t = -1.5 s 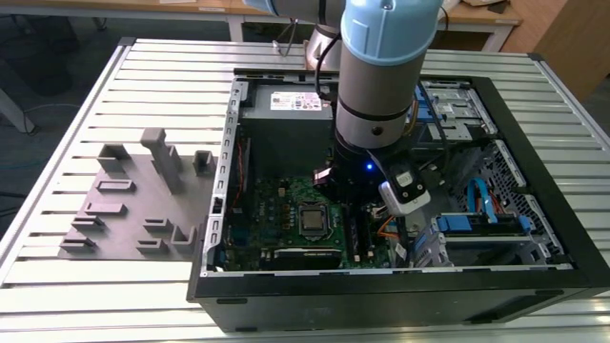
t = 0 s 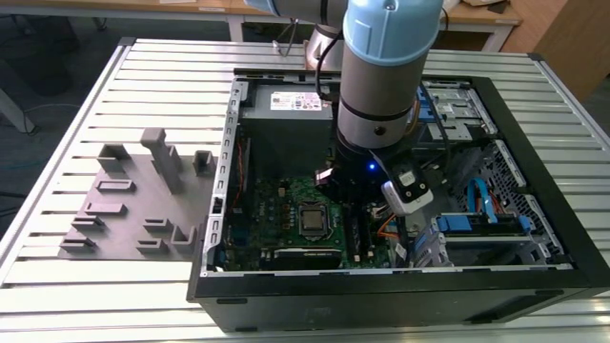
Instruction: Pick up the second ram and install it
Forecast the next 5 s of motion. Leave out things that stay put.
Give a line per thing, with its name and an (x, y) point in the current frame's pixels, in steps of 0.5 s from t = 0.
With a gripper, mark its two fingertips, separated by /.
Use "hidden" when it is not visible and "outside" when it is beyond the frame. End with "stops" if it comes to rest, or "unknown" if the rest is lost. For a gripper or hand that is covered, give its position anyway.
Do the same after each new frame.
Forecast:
gripper: (355, 213)/(355, 214) (355, 213)/(355, 213) (354, 213)/(354, 213) (354, 214)/(354, 214) (354, 215)/(354, 215) (354, 215)/(354, 215) (357, 215)/(352, 216) (359, 210)/(354, 210) (358, 200)/(358, 200) stops

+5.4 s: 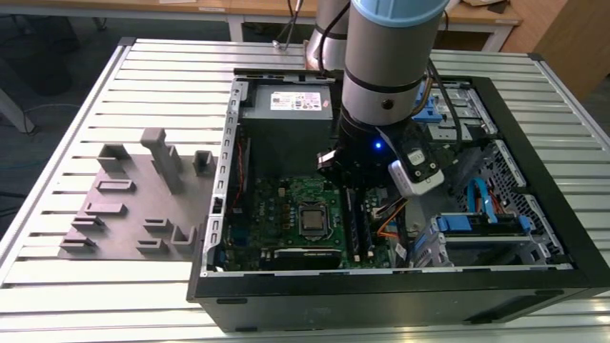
gripper: (358, 200)/(358, 200) (358, 199)/(358, 199) (357, 194)/(357, 194) (356, 191)/(356, 191) stops

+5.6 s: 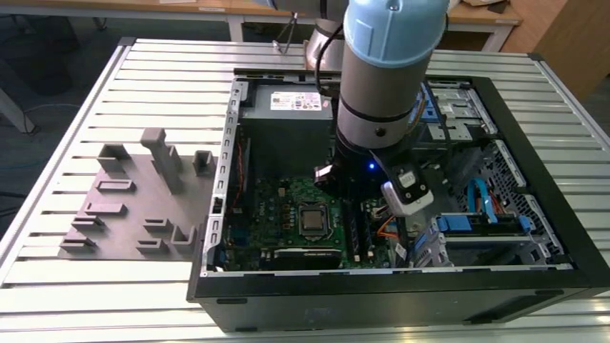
gripper: (354, 208)/(354, 208) (356, 219)/(356, 219) (356, 224)/(356, 224) (356, 226)/(356, 226) (356, 227)/(356, 227) (355, 228)/(355, 228) (355, 228)/(355, 228) (357, 221)/(357, 221) (357, 216)/(357, 216) (356, 206)/(356, 206) (356, 205)/(356, 205)

